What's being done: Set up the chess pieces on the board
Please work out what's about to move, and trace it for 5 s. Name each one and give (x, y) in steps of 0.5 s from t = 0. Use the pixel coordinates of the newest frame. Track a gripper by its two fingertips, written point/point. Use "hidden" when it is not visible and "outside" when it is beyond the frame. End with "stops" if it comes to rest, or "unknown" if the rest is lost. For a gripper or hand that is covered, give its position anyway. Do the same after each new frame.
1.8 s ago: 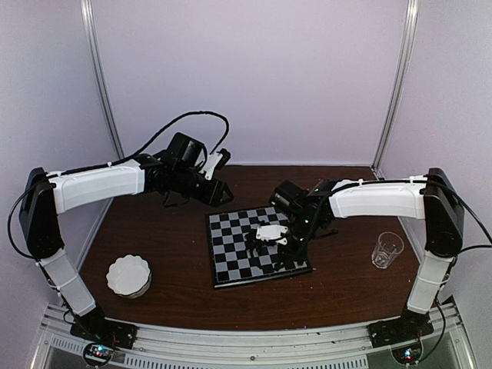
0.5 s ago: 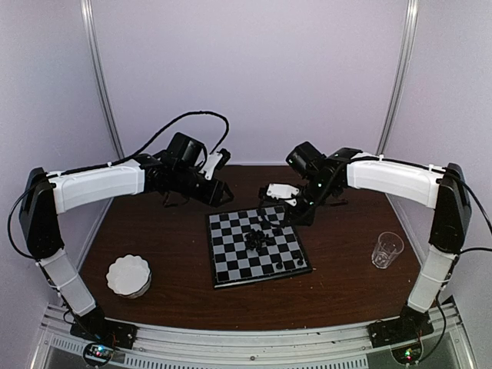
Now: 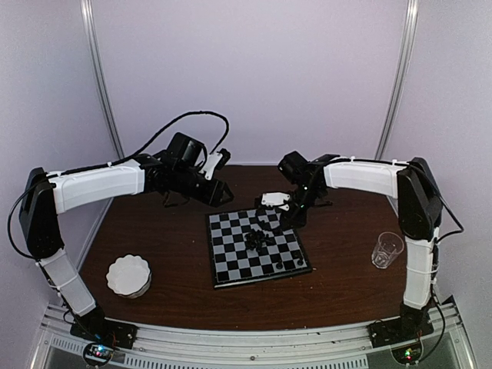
black chess pawn: (275, 232) (275, 232) (275, 232) (278, 229) (271, 212) (265, 210) (261, 210) stops
left gripper: (232, 199)/(234, 197) (232, 198)/(234, 196) (232, 198)/(234, 196) (234, 198)/(235, 196) (247, 198)/(248, 195) (253, 203)/(254, 199) (257, 208)/(258, 203) (258, 210)/(259, 205) (260, 210)/(260, 205) (260, 210)/(260, 207) (258, 206)/(258, 204)
right gripper: (281, 231)/(277, 227) (275, 234)/(272, 230) (275, 234)/(274, 231) (280, 230)/(278, 228) (274, 212)/(273, 210) (269, 211)/(268, 208) (264, 211)/(263, 208) (264, 211)/(263, 208) (264, 211)/(263, 208) (264, 212)/(263, 207) (277, 208)/(276, 203)

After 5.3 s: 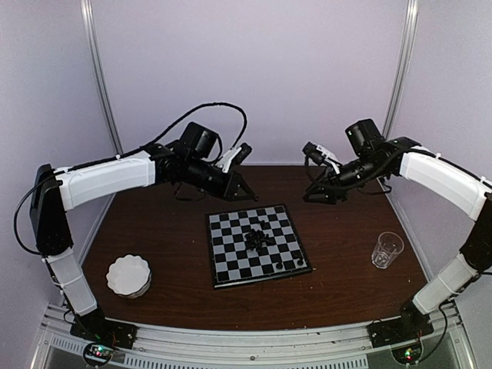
black chess pawn: (256, 199) (232, 231) (214, 258) (221, 266) stops
left gripper: (254, 199)/(255, 197) (230, 230)/(232, 229) (212, 257)/(215, 257) (219, 264)/(224, 264) (218, 255)/(224, 253) (218, 235)/(225, 232) (218, 210)/(223, 206) stops
right gripper: (304, 201)/(303, 197) (307, 214)/(306, 210) (310, 225)/(308, 221) (310, 225)/(308, 221) (308, 224)/(306, 219) (299, 224)/(297, 220) (268, 240)/(265, 235) (260, 248)/(257, 244) (260, 249)/(257, 245) (260, 248)/(257, 245) (263, 245)/(261, 243)

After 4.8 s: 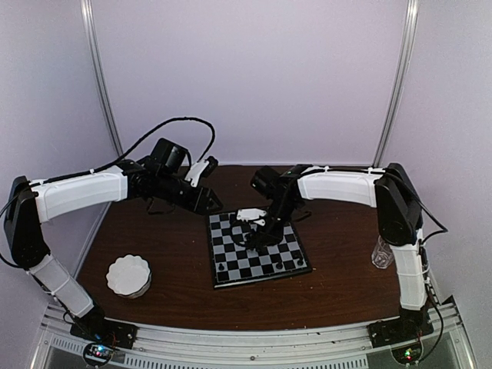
black chess pawn: (259, 247) (281, 253) (293, 261) (290, 264) stops
right gripper: (260, 248)/(258, 245) (283, 254)/(280, 251) (294, 261)/(291, 259) (291, 264)/(288, 262) (291, 264)/(288, 262) (291, 264)/(288, 261) (291, 264)/(287, 261) (290, 255)/(285, 250) (284, 230)/(280, 225) (279, 236)/(274, 231) (273, 241)/(269, 237)

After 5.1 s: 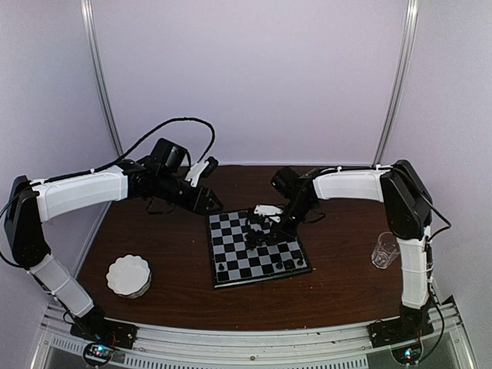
black chess pawn: (270, 241) (271, 236) (266, 229) (259, 229) (258, 229) (262, 226) (264, 209) (268, 193) (271, 191) (272, 192) (271, 208)
left gripper: (218, 211)/(224, 207) (226, 211)/(231, 207) (242, 221)/(245, 216) (254, 230)/(257, 225) (257, 230)/(258, 227) (259, 226)/(259, 224) (259, 209)/(259, 207) (263, 194)/(263, 192) (268, 191)/(267, 188) (263, 195)/(263, 192) (244, 195)/(244, 192)
right gripper: (271, 243)/(268, 239) (273, 237)/(272, 235) (268, 230)/(267, 228) (261, 229)/(260, 227) (261, 231)/(259, 227) (273, 219)/(271, 214) (279, 211)/(278, 206) (275, 202)/(274, 197) (272, 192)/(272, 190) (273, 194)/(273, 192) (274, 208)/(273, 206)

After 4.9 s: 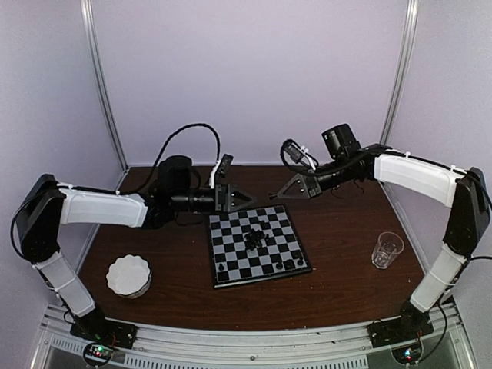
black chess pawn: (273, 196) (265, 241) (267, 265) stops
left gripper: (256, 202)/(256, 198) (209, 176)/(209, 173) (194, 178)/(193, 175) (194, 178)/(193, 175) (194, 179)/(194, 176) (195, 179)/(194, 176) (195, 179)/(195, 176) (196, 180)/(195, 177) (196, 180)/(195, 177) (203, 189)/(204, 185) (223, 210)/(226, 206)
right gripper: (276, 197)/(276, 194) (268, 241)/(265, 239) (270, 264)/(267, 263) (269, 266)/(266, 264) (269, 267)/(266, 264) (269, 267)/(266, 264) (269, 267)/(266, 264) (269, 267)/(266, 264) (269, 267)/(265, 264) (284, 256)/(279, 251) (307, 238)/(303, 233)

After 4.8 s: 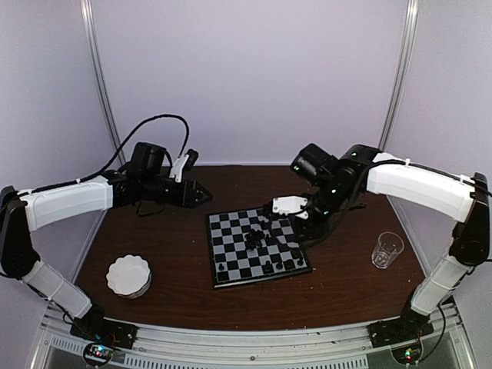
black chess pawn: (257, 242) (257, 242) (257, 242) (257, 242) (257, 242) (257, 242) (258, 247) (259, 255) (260, 263) (258, 267) (256, 268)
left gripper: (211, 199)/(213, 195) (240, 227)/(246, 223) (254, 240)/(260, 237) (254, 243)/(260, 240) (255, 243)/(259, 241) (255, 242)/(259, 240) (256, 247)/(260, 245) (257, 255)/(261, 253) (258, 263)/(262, 261) (256, 266)/(260, 264) (254, 268)/(258, 266)
right gripper: (299, 242)/(294, 238) (318, 231)/(317, 226) stops

